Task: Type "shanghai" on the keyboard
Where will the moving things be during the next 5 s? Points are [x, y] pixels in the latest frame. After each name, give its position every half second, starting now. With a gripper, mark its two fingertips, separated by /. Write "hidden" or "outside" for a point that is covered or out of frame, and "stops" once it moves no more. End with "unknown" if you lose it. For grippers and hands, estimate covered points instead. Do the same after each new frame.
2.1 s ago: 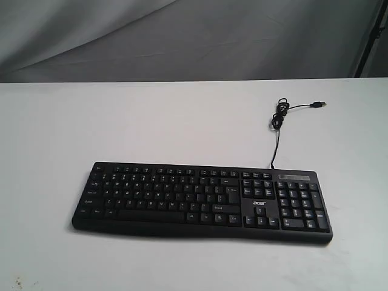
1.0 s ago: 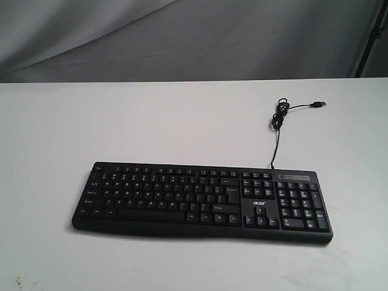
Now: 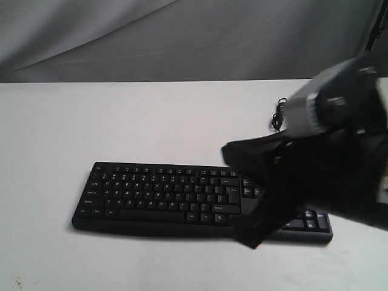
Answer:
robot's right gripper: [236, 146]/[236, 146] [125, 193]/[125, 193] [101, 178]/[101, 178] [110, 184]/[110, 184] [111, 184]/[111, 184] [113, 189]/[113, 189] [112, 189]/[112, 189] [113, 190]/[113, 190] [114, 192]/[114, 192] [113, 178]/[113, 178] [149, 185]/[149, 185]

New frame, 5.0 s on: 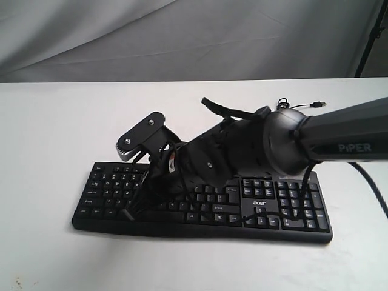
robot's right gripper: [149, 185]/[149, 185] [152, 189]/[152, 189] [154, 187]/[154, 187] [155, 193]/[155, 193] [102, 179]/[102, 179] [103, 186]/[103, 186] [102, 191]/[102, 191] [102, 191]/[102, 191] [144, 179]/[144, 179] [157, 194]/[157, 194] [158, 199]/[158, 199]

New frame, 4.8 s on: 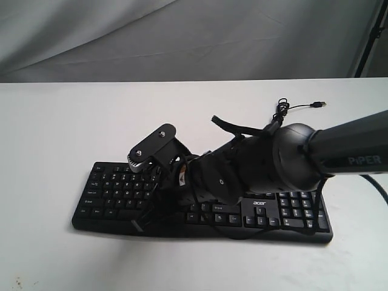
robot's right gripper: [157, 194]/[157, 194] [159, 202]/[159, 202] [142, 183]/[142, 183] [144, 190]/[144, 190] [144, 193]/[144, 193] [149, 189]/[149, 189] [153, 187]/[153, 187] [153, 190]/[153, 190] [154, 194]/[154, 194] [152, 187]/[152, 187] [100, 182]/[100, 182]

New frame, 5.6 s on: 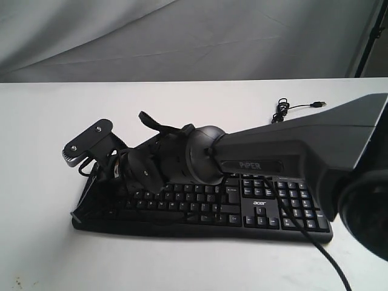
robot's right gripper: [100, 188]/[100, 188] [102, 192]/[102, 192] [100, 186]/[100, 186] [171, 174]/[171, 174] [173, 175]/[173, 175] [175, 182]/[175, 182] [175, 181]/[175, 181] [194, 171]/[194, 171] [254, 201]/[254, 201] [349, 147]/[349, 147] outside

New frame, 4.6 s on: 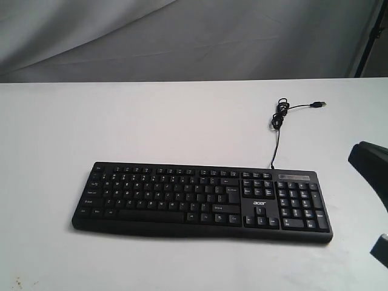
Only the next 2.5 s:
robot's right gripper: [357, 150]/[357, 150] outside outside outside stops

